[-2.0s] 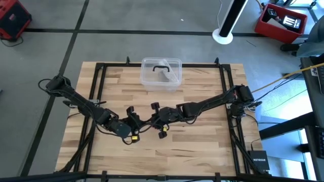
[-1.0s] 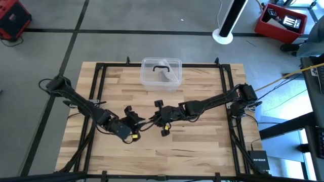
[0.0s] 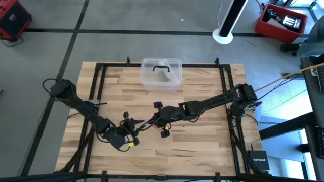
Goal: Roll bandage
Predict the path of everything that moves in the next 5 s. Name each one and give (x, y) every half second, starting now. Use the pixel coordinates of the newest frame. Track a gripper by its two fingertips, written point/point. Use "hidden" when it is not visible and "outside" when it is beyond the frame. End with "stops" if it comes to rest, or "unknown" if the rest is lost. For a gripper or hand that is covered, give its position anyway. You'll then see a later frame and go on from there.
robot's left gripper: (144, 122)/(146, 125) (151, 120)/(152, 124) (148, 119)/(149, 123) (152, 122)/(152, 124) (151, 123)/(151, 123) (150, 122)/(150, 122) (153, 121)/(154, 125) (155, 120)/(156, 125) (155, 121)/(155, 121) stops
robot's right gripper: (149, 123)/(148, 121) (149, 123)/(148, 122) (149, 123)/(148, 122) (148, 123)/(148, 122) (150, 122)/(149, 121) (157, 121)/(157, 120) (153, 122)/(153, 121) (152, 122)/(152, 121) stops

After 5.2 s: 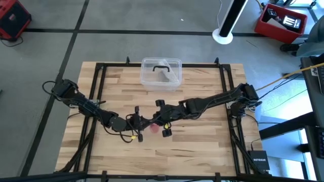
pink bandage in clear wrapper: (154, 127) (155, 125) (156, 123) (154, 123) (152, 122) (150, 121) (150, 120) (150, 118) (151, 117) (152, 118) (149, 122)
robot's left gripper: (155, 122)/(155, 122) (154, 123)/(154, 123) (153, 124)/(153, 124) (153, 125)/(154, 131) (153, 122)/(154, 128) (153, 122)/(154, 127) (154, 121)/(154, 121) (150, 110)/(150, 110) (152, 121)/(153, 122) (153, 118)/(155, 124) (150, 124)/(151, 128)
robot's right gripper: (151, 121)/(151, 120) (156, 123)/(156, 122) (157, 122)/(157, 121) (156, 122)/(156, 121) (156, 125)/(155, 124) (155, 125)/(155, 124) (154, 125)/(154, 124) (159, 121)/(159, 120) (157, 121)/(157, 120) (154, 123)/(154, 122) (150, 127)/(149, 125)

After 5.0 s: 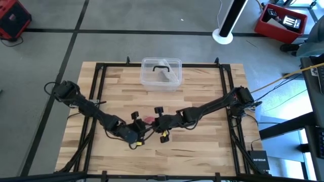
robot's right gripper: (150, 127)/(149, 125) (149, 128)/(149, 127) (149, 128)/(149, 127) (149, 128)/(148, 127) (149, 128)/(148, 127) (153, 129)/(152, 123) (163, 128)/(162, 122) (161, 128)/(160, 123) (158, 130)/(157, 124) (155, 128)/(155, 125) (154, 125)/(154, 124)

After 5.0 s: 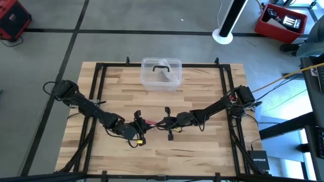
pink bandage in clear wrapper: (150, 124) (149, 123) (147, 123) (147, 123) (147, 123) (147, 123) (148, 122) (148, 122) (140, 124) (139, 126) (141, 126)
robot's left gripper: (154, 127)/(154, 127) (150, 124)/(150, 128) (150, 121)/(151, 125) (150, 120)/(150, 123) (151, 121)/(151, 123) (152, 121)/(152, 121) (152, 121)/(152, 121) (151, 121)/(151, 121) (152, 120)/(152, 120) (149, 122)/(150, 123) (147, 125)/(148, 130)
robot's right gripper: (154, 125)/(154, 124) (154, 123)/(154, 123) (154, 124)/(154, 123) (155, 124)/(155, 123) (155, 124)/(155, 123) (158, 123)/(158, 119) (153, 124)/(153, 119) (152, 121)/(152, 120) (153, 123)/(153, 123) (152, 123)/(152, 123) (160, 124)/(160, 121)

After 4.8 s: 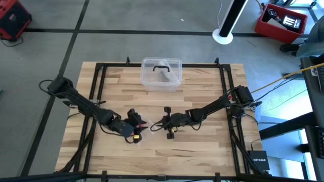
robot's left gripper: (147, 123)/(148, 126) (146, 127)/(147, 130) (144, 131)/(145, 135) (146, 135)/(147, 140) (144, 136)/(145, 140) (142, 129)/(143, 133) (143, 128)/(144, 131) (143, 130)/(143, 131) (144, 128)/(144, 128) (145, 128)/(145, 128) (146, 125)/(146, 125)
robot's right gripper: (156, 125)/(155, 123) (157, 126)/(155, 122) (153, 132)/(151, 128) (152, 135)/(150, 131) (147, 131)/(147, 130) (144, 129)/(144, 129) (144, 130)/(144, 130) (144, 130)/(143, 130) (146, 130)/(146, 129) (149, 133)/(148, 129) (147, 128)/(146, 124)

